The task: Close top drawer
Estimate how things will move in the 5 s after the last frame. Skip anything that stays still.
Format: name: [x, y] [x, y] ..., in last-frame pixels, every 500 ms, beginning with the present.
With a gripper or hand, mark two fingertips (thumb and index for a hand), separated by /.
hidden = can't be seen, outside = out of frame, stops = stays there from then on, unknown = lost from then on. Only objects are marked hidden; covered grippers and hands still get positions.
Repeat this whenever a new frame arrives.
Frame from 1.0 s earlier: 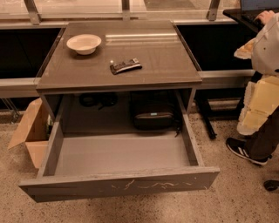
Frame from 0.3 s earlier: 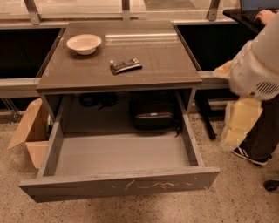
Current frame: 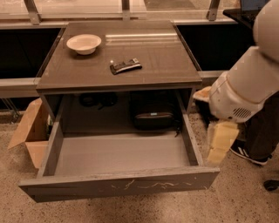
grey top drawer: [120, 142] [120, 142] [120, 142] [120, 142] [120, 142] [120, 142] [120, 142] [120, 142] [120, 139] [120, 132] [120, 126]
black zippered bag: [154, 109] [154, 109] [154, 109] [154, 109] [154, 109] [154, 109] [154, 109] [154, 109] [153, 107] [152, 101] [152, 96]
coiled black cable: [98, 99] [98, 99] [98, 99] [98, 99] [98, 99] [98, 99] [98, 99] [98, 99] [98, 98] [99, 93] [99, 89]
robot gripper with yellow fingers: [195, 95]/[212, 163] [181, 129]/[190, 166] [174, 149]/[179, 168] [171, 163]/[174, 171] [165, 185]/[167, 189] [165, 194]/[169, 200] [167, 194]/[171, 205] [169, 190]/[174, 205] [170, 179]/[183, 219] [171, 169]/[188, 220] [172, 159]/[189, 211]

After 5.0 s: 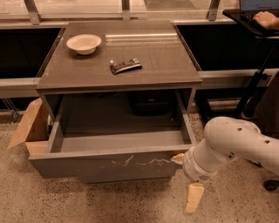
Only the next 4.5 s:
grey top drawer: [120, 126] [120, 124] [120, 124] [120, 124] [120, 123] [120, 120] [120, 116] [120, 110] [120, 102] [120, 101]
black zippered bag: [152, 96] [151, 94] [151, 94] [151, 94] [151, 94] [151, 91] [150, 87] [150, 85] hidden hidden
robot gripper with yellow fingers: [172, 159]/[189, 211] [172, 159]/[183, 192] [173, 166]/[174, 170] [172, 164]/[174, 168] [169, 160]/[171, 164] [167, 152]/[169, 156] [166, 145]/[170, 156] [166, 134]/[174, 159] [167, 118]/[180, 164] [168, 116]/[183, 157]
human hand: [260, 19]/[252, 18] [260, 19]/[252, 18] [260, 19]/[252, 18] [260, 19]/[252, 18] [260, 19]/[252, 18] [260, 19]/[252, 18] [260, 19]/[252, 18] [260, 19]/[252, 18] [260, 18]/[251, 19] [269, 27]/[261, 26]

